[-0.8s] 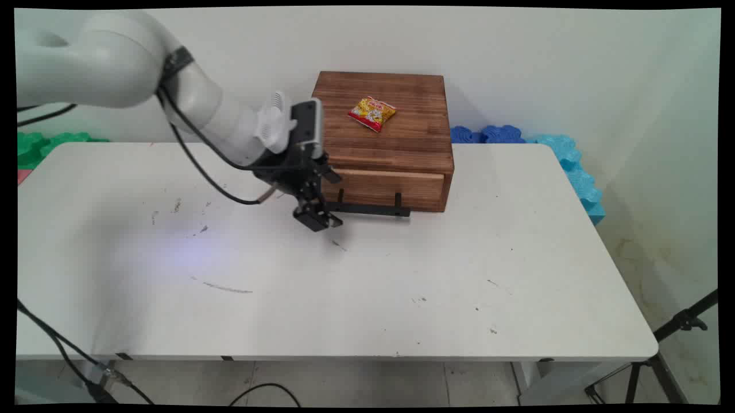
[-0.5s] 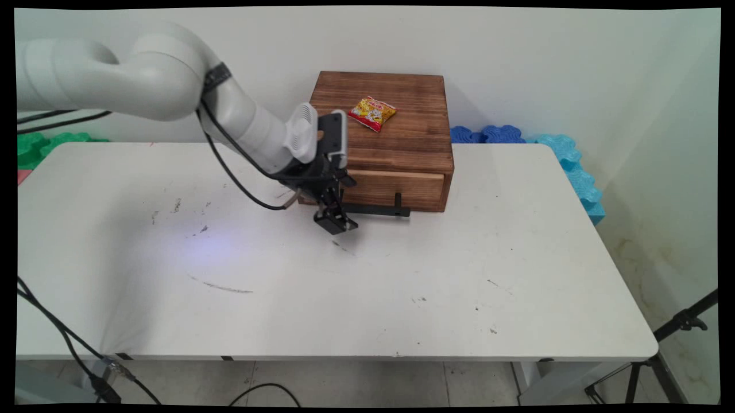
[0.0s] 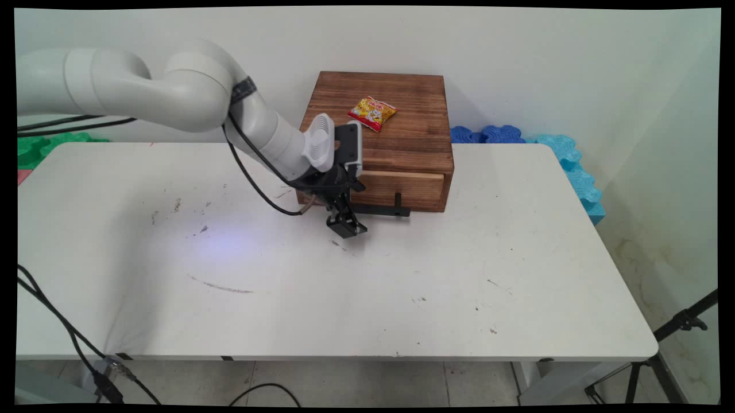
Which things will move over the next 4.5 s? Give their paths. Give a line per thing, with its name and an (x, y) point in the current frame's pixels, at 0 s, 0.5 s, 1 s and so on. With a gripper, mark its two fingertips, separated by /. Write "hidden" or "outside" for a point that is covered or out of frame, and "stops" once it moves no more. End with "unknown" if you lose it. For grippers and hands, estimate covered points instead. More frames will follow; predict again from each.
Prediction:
wooden drawer with black handle: (374, 157) (374, 157) (374, 157) (374, 157) (374, 157) (373, 163) (372, 174) (371, 190) (369, 210) (367, 225)
blue box: hidden hidden hidden hidden hidden hidden (376, 184) (374, 196) (372, 216) (371, 232)
robot gripper: (365, 229)/(364, 188) (372, 233)/(369, 192) (372, 236)/(370, 197) (370, 241)/(369, 202) (367, 244)/(366, 205) (365, 255)/(365, 214) (364, 273)/(364, 229) (359, 297)/(360, 251) (354, 327)/(355, 276) (349, 350)/(350, 297)

